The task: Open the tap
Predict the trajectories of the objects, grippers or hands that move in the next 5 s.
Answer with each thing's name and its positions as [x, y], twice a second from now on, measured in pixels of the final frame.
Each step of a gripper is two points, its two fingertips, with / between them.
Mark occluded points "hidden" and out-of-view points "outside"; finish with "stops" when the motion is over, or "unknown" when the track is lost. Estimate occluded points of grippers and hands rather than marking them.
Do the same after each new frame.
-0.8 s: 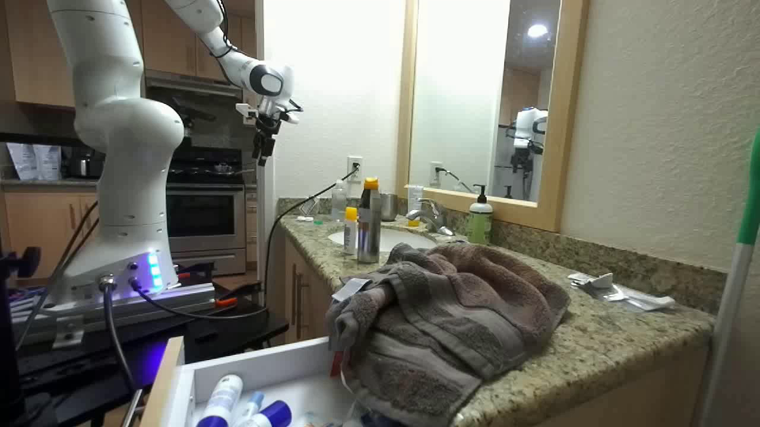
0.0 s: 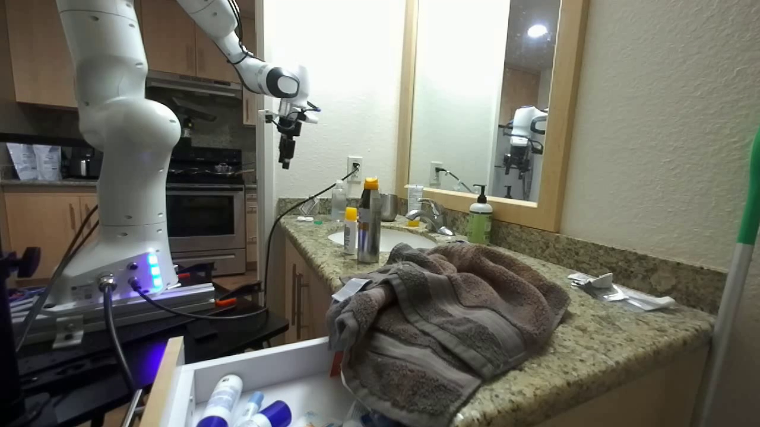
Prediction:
gripper: [286, 168]/[281, 162] [324, 169]/[323, 163] [320, 172]/[319, 166] [342, 178]/[341, 172] [343, 179]/[343, 174] [373, 182]/[378, 176] [392, 175]/[400, 170] [400, 182]/[401, 180] [416, 179]/[416, 180] [422, 194]/[413, 192] [422, 196]/[413, 194]

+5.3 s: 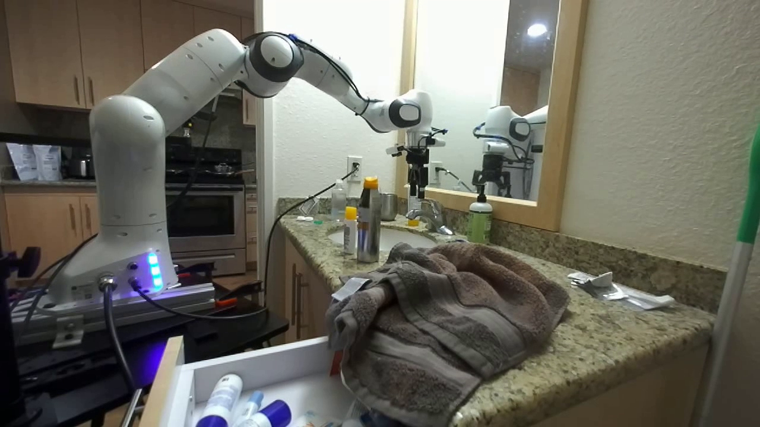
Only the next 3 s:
gripper: [421, 199]/[413, 197] [421, 203]/[415, 200] [423, 206]/[419, 204] [422, 205]/[420, 203] [430, 192]/[429, 190] [430, 191]/[426, 187] [425, 176]/[414, 170]

